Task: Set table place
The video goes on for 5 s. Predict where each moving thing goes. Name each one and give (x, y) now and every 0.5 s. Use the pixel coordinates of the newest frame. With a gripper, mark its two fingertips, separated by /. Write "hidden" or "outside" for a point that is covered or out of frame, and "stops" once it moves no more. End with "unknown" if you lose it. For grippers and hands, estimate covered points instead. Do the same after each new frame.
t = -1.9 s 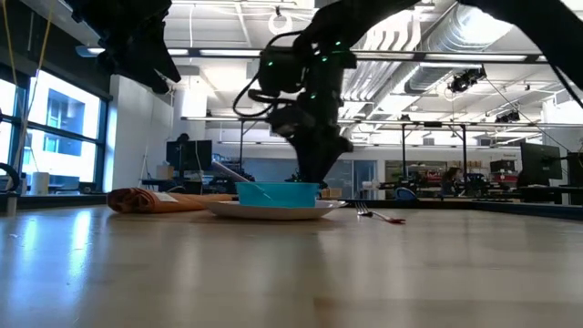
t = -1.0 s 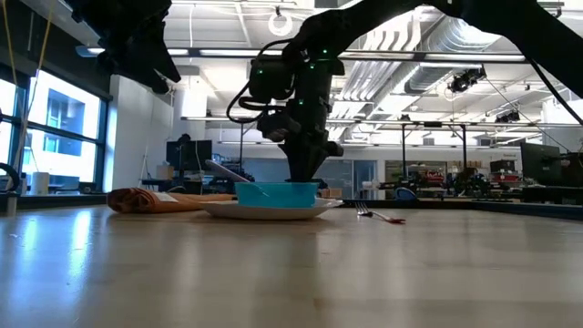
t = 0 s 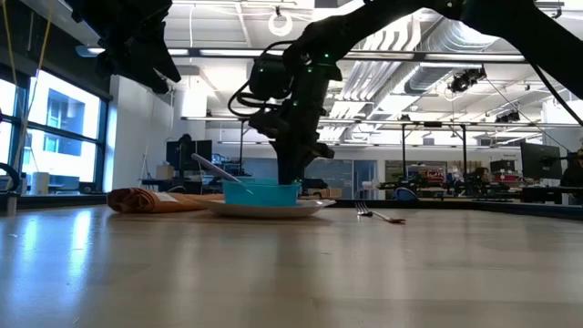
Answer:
robot's left gripper: (168, 92)/(179, 82) (168, 92)/(179, 82) (168, 92)/(179, 82) (167, 93)/(177, 83) (161, 96)/(172, 88) (159, 98)/(170, 90) (159, 98)/(169, 90) (159, 98)/(169, 90) (158, 98)/(169, 90) (159, 99)/(170, 91) (214, 137)/(215, 136)
robot's right gripper: (282, 188)/(282, 188) (288, 189)/(288, 189) (287, 175)/(293, 175) (271, 155)/(271, 155) (279, 183)/(279, 183) (279, 183)/(279, 183) (285, 161)/(285, 161) (277, 149)/(277, 149) (269, 183)/(269, 183) (274, 185)/(274, 185) (302, 43)/(302, 43)

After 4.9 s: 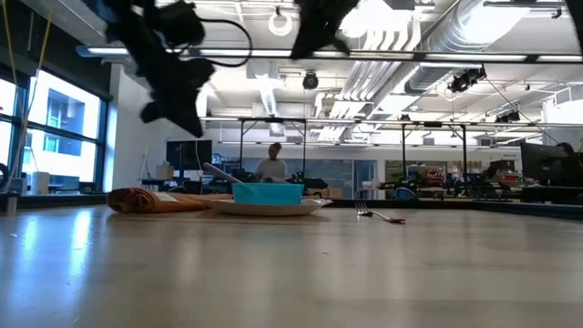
white plate: (267, 207) (267, 207) (267, 207) (278, 208) (291, 210) stops
turquoise plastic bowl: (268, 195) (268, 195) (268, 195) (279, 195) (292, 196) stops
light purple spoon: (234, 181) (234, 181) (234, 181) (243, 181) (255, 181) stops
robot's left gripper: (198, 137)/(199, 137) (250, 158)/(250, 158) (235, 191)/(235, 191) (237, 206)/(237, 206) (246, 208)/(246, 208) (244, 173)/(244, 173) (250, 84)/(250, 84) (186, 98)/(186, 98) (160, 109)/(160, 109) stops
robot's right gripper: (285, 69)/(285, 69) outside outside outside outside outside (410, 41)/(410, 41) (452, 71)/(452, 71) (459, 96)/(459, 96) (462, 112)/(462, 112) (462, 112)/(462, 112)

